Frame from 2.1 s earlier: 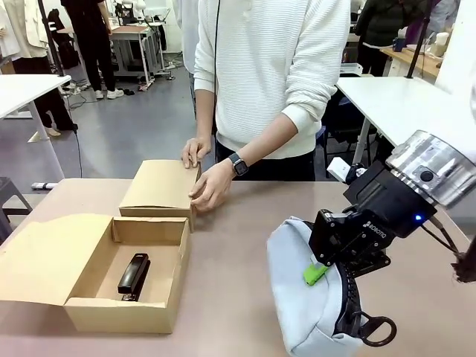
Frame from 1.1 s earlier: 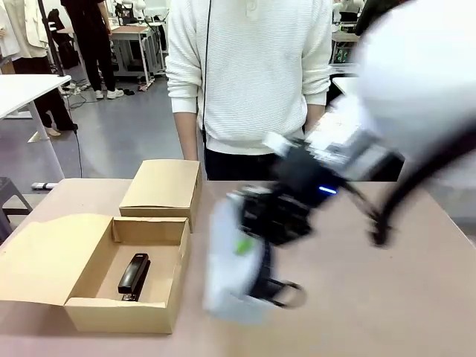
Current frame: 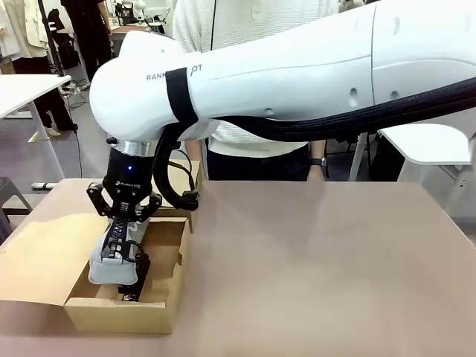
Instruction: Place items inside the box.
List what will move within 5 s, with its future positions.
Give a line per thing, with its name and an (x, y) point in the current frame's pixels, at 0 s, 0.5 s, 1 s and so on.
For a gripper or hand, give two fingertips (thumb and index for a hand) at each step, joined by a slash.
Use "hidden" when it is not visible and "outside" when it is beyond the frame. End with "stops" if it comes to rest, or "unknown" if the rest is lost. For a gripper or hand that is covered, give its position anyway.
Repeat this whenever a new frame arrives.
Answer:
light blue zippered pouch: (119, 250) (138, 260) (144, 268) (144, 271) (146, 269) (148, 267) stops
hand on the left: (202, 179)/(198, 187) (225, 183)/(221, 191) (237, 183)/(233, 192) stops
hand on the right: (308, 184)/(312, 193) (312, 184)/(317, 193) (326, 184)/(330, 193) (325, 184)/(329, 193) (324, 183)/(328, 192) (323, 183)/(327, 192) (321, 182)/(325, 191) (321, 182)/(325, 191) outside (322, 182)/(326, 191) (323, 182)/(326, 191)
robot's right gripper: (124, 234)/(120, 233) (140, 245)/(136, 244) (150, 260)/(147, 259) (162, 264)/(137, 261) (169, 259)/(130, 254) (172, 247)/(132, 237) (176, 242)/(136, 228) (219, 215)/(181, 191) (345, 224)/(338, 184) (377, 220)/(382, 181) (379, 214)/(385, 175)

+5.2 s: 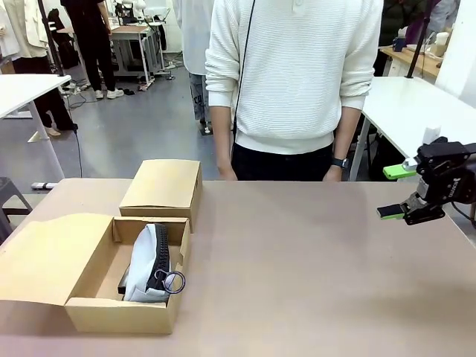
robot's left gripper: outside outside outside outside outside outside outside outside/(12, 242) (3, 274)/(14, 238) (5, 273)/(14, 239) (23, 276)/(32, 242)

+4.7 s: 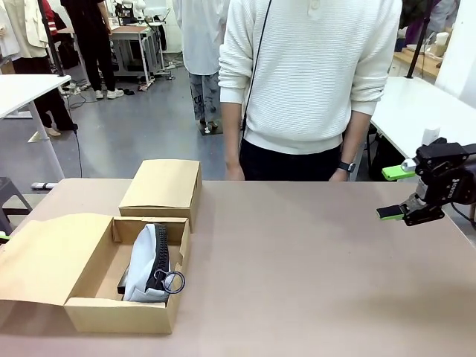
cardboard box with hinged lid: (97, 271) (95, 267) (95, 261) (102, 254) (111, 259) (121, 264) (128, 268) stops
hand on the left: (245, 182)/(240, 191) (234, 183)/(229, 192) (224, 183)/(219, 192) (218, 184)/(214, 193) (223, 183)/(218, 192) (228, 183)/(223, 192) (231, 183)/(227, 192) stops
hand on the right: (328, 184)/(332, 193) (320, 184)/(324, 193) (313, 184)/(317, 193) (310, 184)/(314, 193) (314, 183)/(318, 192) (318, 183)/(322, 192) (322, 183)/(325, 192) (323, 183)/(326, 192) stops
robot's left gripper: (13, 279)/(22, 244) (30, 267)/(36, 234) (50, 225)/(49, 196) (88, 209)/(92, 185) (86, 213)/(91, 189) (91, 215)/(102, 192) (126, 234)/(140, 209) (142, 255)/(154, 228) (143, 254)/(154, 226) (101, 192)/(112, 177) (99, 190)/(109, 176)

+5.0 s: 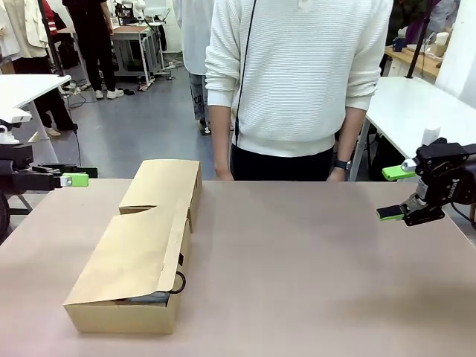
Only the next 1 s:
robot's left gripper: (99, 190)/(109, 176) (97, 187)/(107, 176) (87, 187)/(105, 195)

